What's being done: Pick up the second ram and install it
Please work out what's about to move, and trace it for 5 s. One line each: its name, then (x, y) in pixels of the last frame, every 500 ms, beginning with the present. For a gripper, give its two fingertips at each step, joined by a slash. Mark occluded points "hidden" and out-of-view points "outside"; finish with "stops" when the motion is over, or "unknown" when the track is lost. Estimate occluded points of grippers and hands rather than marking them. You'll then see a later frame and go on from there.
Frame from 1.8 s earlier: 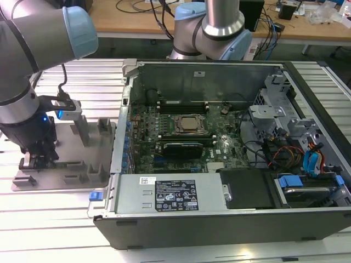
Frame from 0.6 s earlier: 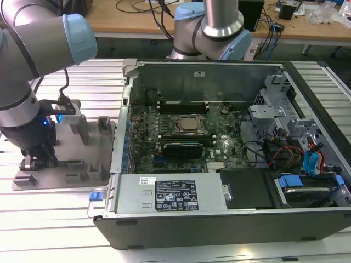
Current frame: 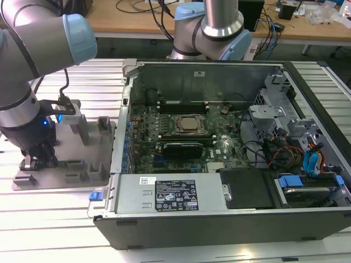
green RAM stick: (52, 164) (52, 164) (51, 163) (49, 161) (48, 160) (47, 159) (47, 158) (46, 157) (44, 155) (43, 152) (41, 149)
gripper: (45, 170)/(44, 171) (45, 170)/(44, 171) (44, 169)/(44, 169) (42, 166)/(42, 167) (41, 165)/(41, 165) (41, 164)/(41, 164) (40, 163)/(40, 163) (40, 161)/(39, 162) (38, 159)/(38, 159) (37, 156)/(36, 156) (35, 154)/(35, 154)

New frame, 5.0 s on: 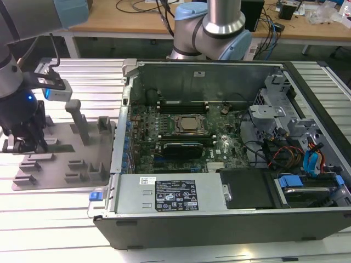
green RAM stick: (41, 149) (40, 147) (38, 144) (36, 141) (32, 135) (28, 129) (24, 123) (20, 117) (17, 112) (13, 106) (8, 98)
gripper: (35, 154)/(35, 154) (34, 151)/(34, 151) (32, 147)/(32, 148) (30, 144)/(30, 145) (27, 139)/(27, 140) (23, 132)/(23, 132) (19, 125)/(19, 126) (15, 118)/(15, 119) (12, 113)/(12, 113) (8, 106)/(8, 107) (4, 98)/(3, 98)

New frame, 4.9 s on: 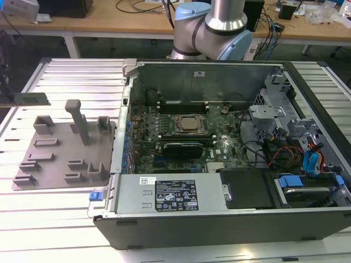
green RAM stick: (9, 100) (4, 91) (1, 82) (0, 73) (0, 60) (0, 50) (3, 44) (18, 45) (34, 45) (54, 46) (86, 46)
gripper: (4, 99)/(4, 99) outside outside outside outside outside outside (3, 43)/(3, 43) (44, 44)/(44, 44) (62, 44)/(62, 44) (93, 45)/(93, 45)

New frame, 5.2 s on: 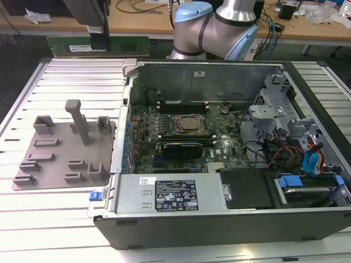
green RAM stick: (99, 47) (119, 49) (138, 52) (156, 56) (166, 66) (172, 74) (177, 82) (182, 87) (188, 92) (194, 97) (199, 101)
gripper: (105, 45)/(105, 45) (128, 45)/(128, 46) (142, 47)/(142, 48) (160, 56)/(160, 56) (168, 65)/(168, 65) (173, 74)/(173, 74) (177, 82)/(177, 82) (180, 87)/(180, 87) (184, 93)/(184, 93) (195, 98)/(195, 98) (200, 101)/(200, 101)

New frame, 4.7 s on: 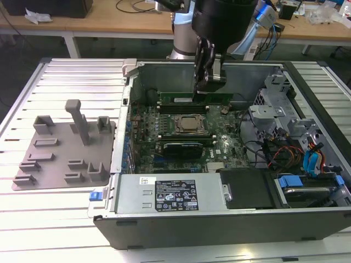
green RAM stick: (196, 99) (201, 103) (206, 107) (210, 111) (214, 114) (214, 115) (215, 116) (213, 117) (212, 117) (211, 118) (210, 121)
gripper: (198, 99)/(198, 100) (201, 102)/(202, 102) (206, 107)/(206, 107) (211, 112)/(212, 112) (215, 115)/(215, 116) (218, 119)/(218, 119) (213, 118)/(213, 118) (211, 120)/(211, 120) stops

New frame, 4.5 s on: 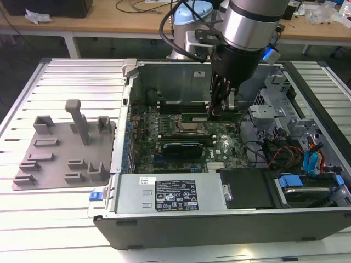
green RAM stick: (211, 118) (210, 121) (209, 124) (209, 127) (208, 130) (206, 132) (204, 134) (202, 137) (199, 137) (195, 134) (190, 131)
gripper: (211, 120)/(211, 121) (211, 122)/(211, 122) (210, 125)/(210, 126) (209, 129)/(209, 129) (208, 133)/(208, 133) (207, 137)/(207, 137) (206, 140)/(206, 140) (203, 142)/(203, 142) (194, 140)/(194, 140) (189, 139)/(189, 139) (188, 135)/(188, 135)

